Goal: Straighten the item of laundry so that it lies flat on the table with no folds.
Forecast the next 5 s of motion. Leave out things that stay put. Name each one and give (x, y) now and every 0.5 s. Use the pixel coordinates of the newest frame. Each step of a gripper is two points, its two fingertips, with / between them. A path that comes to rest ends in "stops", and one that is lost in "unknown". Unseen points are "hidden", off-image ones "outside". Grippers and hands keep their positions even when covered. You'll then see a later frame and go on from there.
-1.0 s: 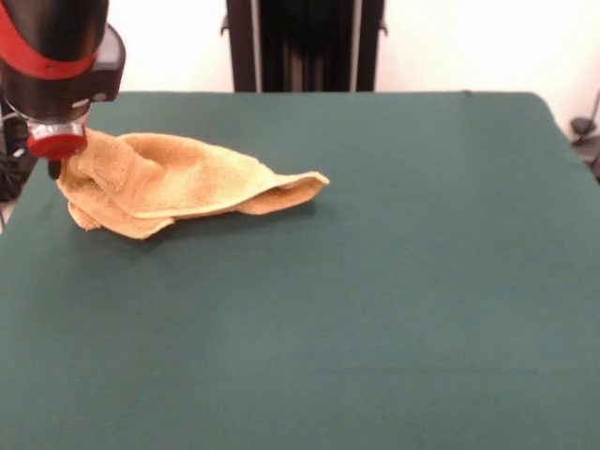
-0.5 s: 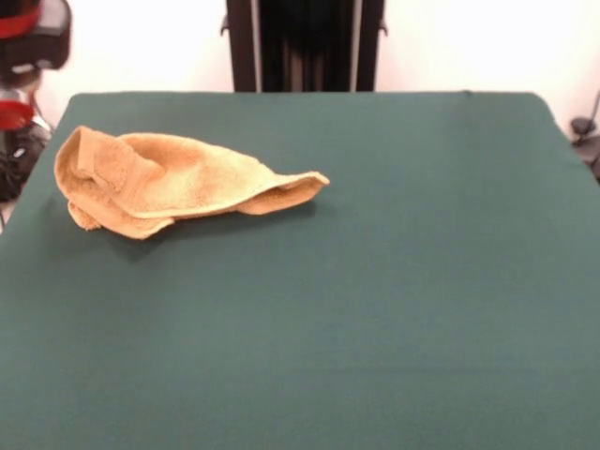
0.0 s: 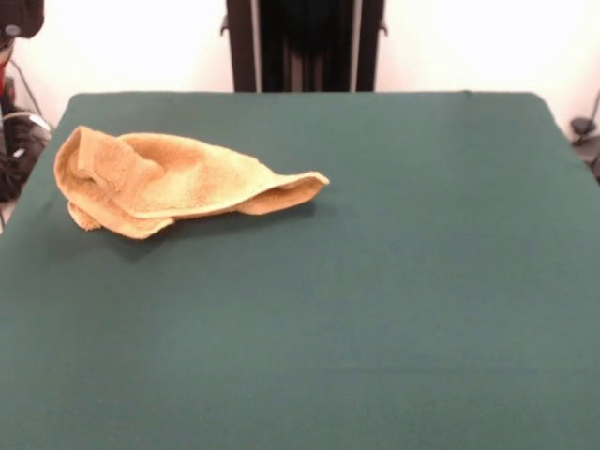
gripper: outside outside (22, 145)/(24, 115) (40, 160)/(43, 131) (78, 176)/(82, 147) (133, 152)/(135, 122) (141, 133)/(142, 102) (107, 180)/(108, 151) (65, 179)/(68, 150) (36, 165)/(42, 137) (46, 152)/(52, 124)

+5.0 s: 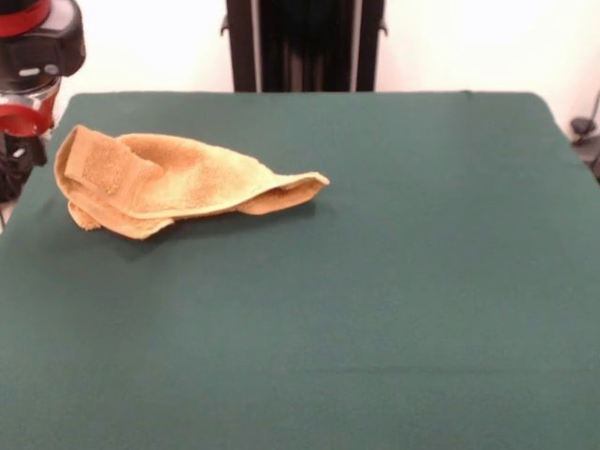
orange towel: (172, 183) (179, 170) (176, 177) (177, 178) (178, 177) (177, 178) (177, 178) (176, 179) (165, 170) (138, 147) (104, 114)
gripper: (43, 153)/(50, 126) (105, 105)/(107, 75) (92, 119)/(95, 90) (62, 165)/(68, 137) (68, 167)/(74, 139) (104, 141)/(107, 112) (112, 134)/(114, 105) (97, 138)/(97, 138) (101, 123)/(101, 123) (58, 25)/(58, 25) outside

